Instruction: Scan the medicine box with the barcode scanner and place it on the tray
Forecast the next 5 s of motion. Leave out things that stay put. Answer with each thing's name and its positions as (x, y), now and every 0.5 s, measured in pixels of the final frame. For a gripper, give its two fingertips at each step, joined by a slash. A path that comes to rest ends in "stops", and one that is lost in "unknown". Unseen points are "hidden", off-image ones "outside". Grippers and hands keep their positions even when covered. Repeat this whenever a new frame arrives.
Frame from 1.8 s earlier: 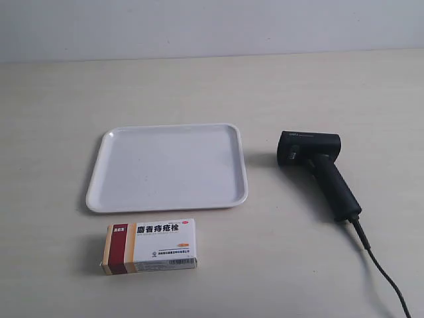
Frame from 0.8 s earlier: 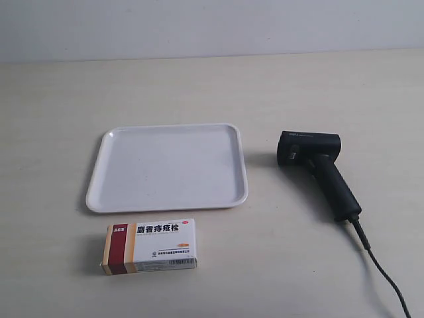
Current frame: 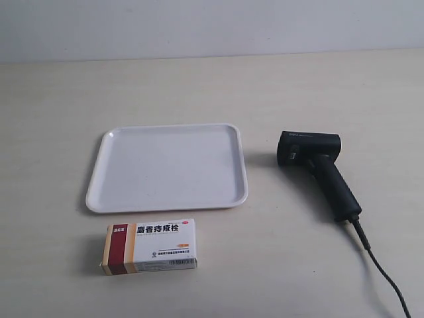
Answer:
white and red medicine box: (150, 246) (150, 246) (160, 228) (159, 200) (140, 162) (144, 153) (143, 153) (142, 153) (134, 156) (132, 155) (143, 157)
black corded barcode scanner: (321, 171) (321, 171) (321, 171) (321, 171) (321, 171) (321, 171) (323, 167) (320, 153) (321, 149) (324, 154) (326, 163)
robot's left gripper: outside (140, 202)/(149, 214) (157, 229)/(173, 286) (163, 158)/(167, 201) (151, 140)/(157, 178) (153, 136)/(159, 175) (153, 136)/(159, 175) (153, 137)/(159, 175) (135, 134)/(142, 171) (139, 133)/(147, 168) (150, 146)/(163, 175)
robot's right gripper: outside outside outside outside (322, 168)/(359, 171) (304, 165)/(341, 164) (309, 165)/(341, 163) (302, 137)/(333, 130) (304, 149)/(333, 138) (310, 142)/(341, 131) (310, 160)/(341, 154)

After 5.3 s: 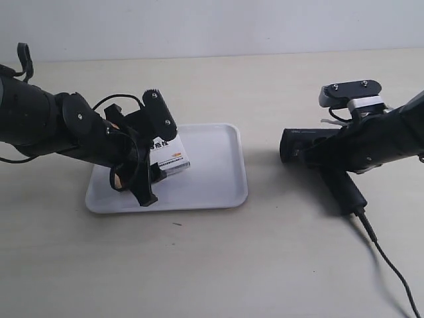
robot's left gripper: (152, 147)/(164, 177) (149, 138)/(169, 189) (141, 73)/(173, 130) (134, 87)/(135, 88) outside outside outside outside outside outside outside
robot's right gripper: (309, 163)/(340, 159) (299, 161)/(344, 157) (332, 69)/(377, 63) outside outside stops

